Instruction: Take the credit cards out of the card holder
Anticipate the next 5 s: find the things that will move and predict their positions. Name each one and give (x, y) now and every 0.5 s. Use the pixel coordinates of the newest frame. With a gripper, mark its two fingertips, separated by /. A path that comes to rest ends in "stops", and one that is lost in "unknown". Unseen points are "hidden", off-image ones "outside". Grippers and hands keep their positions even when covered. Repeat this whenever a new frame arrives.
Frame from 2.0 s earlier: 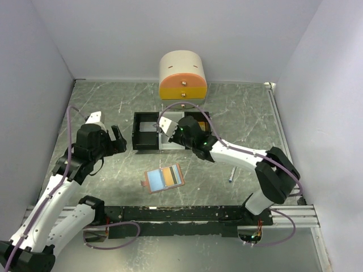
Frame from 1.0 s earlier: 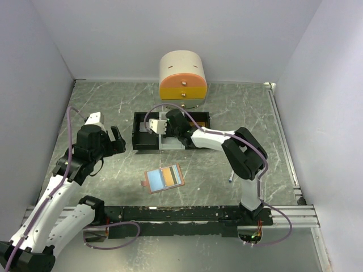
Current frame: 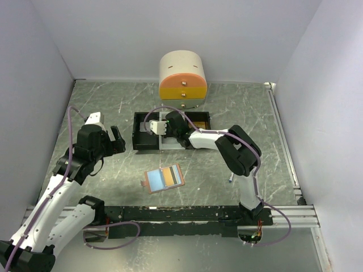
robot's left gripper: (105, 146)/(124, 142) (105, 146)/(124, 142) (105, 146)/(124, 142) (109, 145)/(127, 142) (117, 144)/(134, 142) (150, 157)/(161, 158) (155, 167)/(166, 166) (154, 175)/(163, 172) (159, 179)/(167, 177) (160, 181)/(168, 178) (163, 180)/(168, 178)
robot's right gripper: (174, 126)/(174, 121) (174, 127)/(175, 121) (176, 121)/(181, 114) (185, 135)/(196, 133) (172, 162)/(183, 161) (172, 164)/(185, 165) (174, 167)/(183, 169) (172, 171)/(177, 171) (175, 174)/(178, 174) stops

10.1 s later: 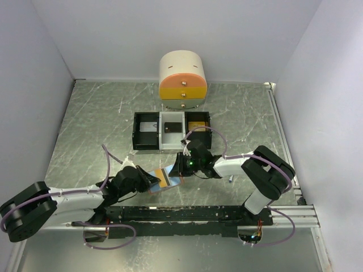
gold card with black stripe: (162, 178) (162, 178) (162, 178) (161, 178) (159, 178) (158, 177) (162, 174) (165, 172) (166, 171) stops
robot's left gripper: (159, 180)/(159, 180) (158, 181)/(158, 181) (158, 181)/(160, 180) (160, 179)/(161, 179) (157, 179)/(157, 179) (157, 177)/(157, 177) (162, 176)/(162, 176) (164, 173)/(164, 173) stops
robot's right gripper: (169, 175)/(171, 175) (167, 176)/(169, 176) (166, 176)/(168, 176) (166, 176)/(168, 176) (167, 176)/(169, 176) (162, 175)/(167, 175) (167, 173)/(171, 174) (166, 171)/(168, 171) stops

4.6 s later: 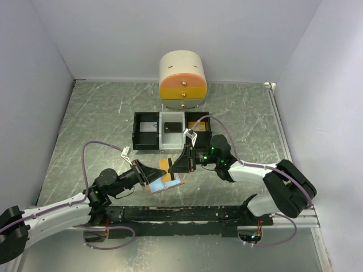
gold card with black stripe: (167, 169) (168, 169) (169, 171) (169, 171) (170, 171) (169, 170) (173, 153) (185, 134) hidden hidden hidden
robot's left gripper: (165, 171)/(165, 171) (166, 171)/(166, 171) (167, 173)/(167, 173) (167, 173)/(167, 173) (168, 173)/(168, 173) (166, 172)/(166, 172) (164, 171)/(167, 174) (152, 172)/(161, 171) (152, 175)/(163, 174) stops
robot's right gripper: (168, 171)/(168, 169) (168, 170)/(168, 170) (168, 169)/(169, 165) (170, 171)/(169, 167) (170, 171)/(170, 170) (170, 172)/(170, 171) (171, 164)/(171, 164) (196, 135)/(197, 135) (201, 136)/(202, 135) (200, 128)/(201, 127) (198, 126)/(198, 125)

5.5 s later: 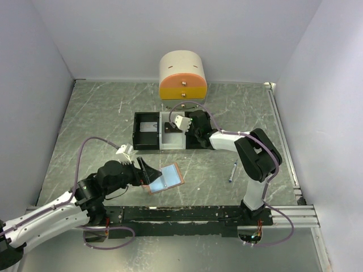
robot's left gripper: (150, 173)/(161, 173) (150, 175)/(162, 174) (150, 175)/(162, 174) (150, 175)/(163, 174) (150, 180)/(162, 178) (150, 182)/(160, 179) (150, 184)/(159, 181) (150, 185)/(157, 183) stops
robot's right gripper: (199, 125)/(199, 124) (198, 128)/(200, 122) (197, 131)/(201, 123) (195, 120)/(203, 113) (183, 143)/(193, 141) (173, 171)/(180, 170) (174, 174)/(178, 173) (173, 174)/(177, 173) (167, 178)/(169, 178) (166, 170)/(175, 169) (171, 174)/(177, 173)

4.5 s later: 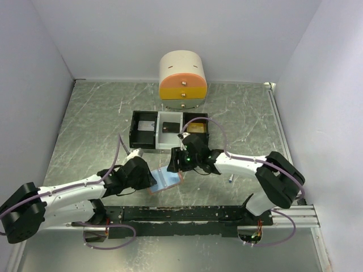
brown card holder with blue sleeves: (163, 178) (163, 178) (162, 178) (161, 178) (160, 178) (159, 180) (156, 181) (156, 182) (162, 184) stops
robot's left gripper: (151, 183)/(156, 182) (150, 184)/(155, 183) (154, 183)/(159, 182) (154, 183)/(158, 182) (153, 183)/(158, 182) (153, 183)/(158, 182) (152, 184)/(157, 183) (152, 184)/(157, 183) (148, 184)/(157, 182) (146, 185)/(157, 182) (145, 186)/(154, 183)
robot's right gripper: (167, 170)/(176, 168) (171, 174)/(176, 173) (169, 177)/(169, 177) (168, 174)/(172, 174) (172, 173)/(173, 173) (167, 175)/(168, 175) (165, 175)/(166, 175) (164, 179)/(164, 178) (175, 182)/(175, 182) stops

